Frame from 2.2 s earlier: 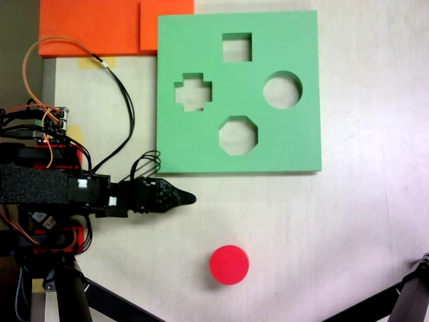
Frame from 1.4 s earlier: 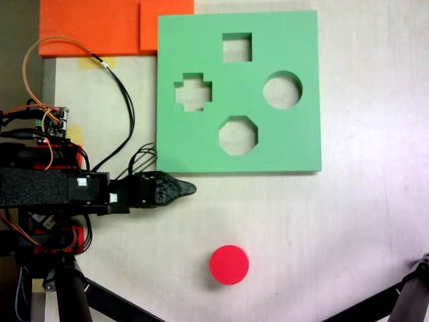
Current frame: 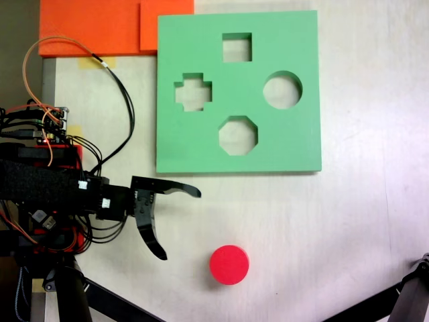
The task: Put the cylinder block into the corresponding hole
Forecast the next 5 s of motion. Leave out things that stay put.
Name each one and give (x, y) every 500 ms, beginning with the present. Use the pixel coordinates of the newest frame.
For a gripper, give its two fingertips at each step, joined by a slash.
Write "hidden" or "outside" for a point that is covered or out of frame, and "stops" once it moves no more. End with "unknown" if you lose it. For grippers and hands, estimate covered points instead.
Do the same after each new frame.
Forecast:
red cylinder block: (229, 264) (229, 264) (229, 264) (236, 264) (255, 264) (255, 264) (272, 270) (284, 273) (284, 273) (284, 275) (277, 276)
black robot gripper: (200, 195)/(166, 259) (214, 214)/(176, 272) (235, 233)/(194, 286) (244, 238)/(221, 281) (246, 236)/(226, 276) (258, 242)/(226, 291) (265, 242)/(243, 284) (274, 244)/(250, 288) (293, 253)/(262, 301) (303, 260)/(275, 305) (293, 259)/(271, 300)

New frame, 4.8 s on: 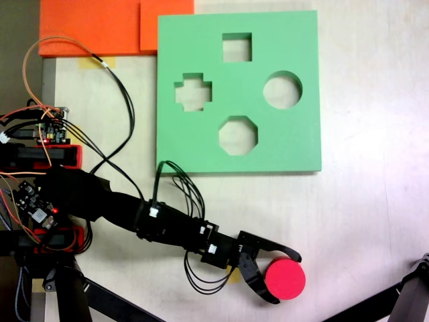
red cylinder block: (285, 278) (266, 272) (272, 205) (278, 137) (284, 91) (286, 81) (289, 77) (291, 77) (294, 76) stops
black robot gripper: (300, 261)/(279, 302) (282, 256)/(259, 296) (280, 187)/(272, 229) (278, 118)/(286, 161) (278, 71)/(297, 114) (280, 61)/(300, 102) (282, 57)/(302, 98) (284, 58)/(304, 99) (288, 57)/(307, 98) (290, 57)/(309, 98) (285, 60)/(304, 104)

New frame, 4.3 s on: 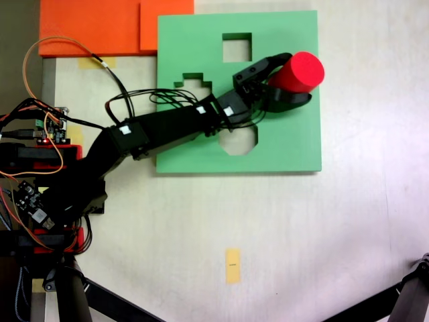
red cylinder block: (297, 74) (295, 76) (293, 78) (292, 80) (297, 78) (297, 79) (293, 81) (291, 83) stops
black robot gripper: (292, 56)/(311, 96) (287, 59)/(306, 101) (282, 62)/(301, 107) (282, 62)/(301, 109) (301, 52)/(319, 100) (304, 52)/(321, 99) (281, 61)/(299, 107) (267, 63)/(286, 106) (267, 63)/(287, 105) (270, 67)/(287, 103) (271, 69)/(286, 102)

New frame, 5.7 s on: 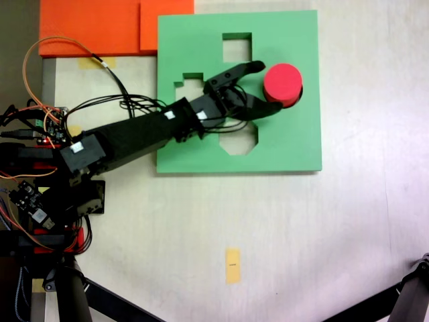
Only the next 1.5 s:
black robot gripper: (264, 65)/(282, 105) (230, 127)/(235, 148) (205, 181)/(207, 185) (195, 188)/(196, 187)

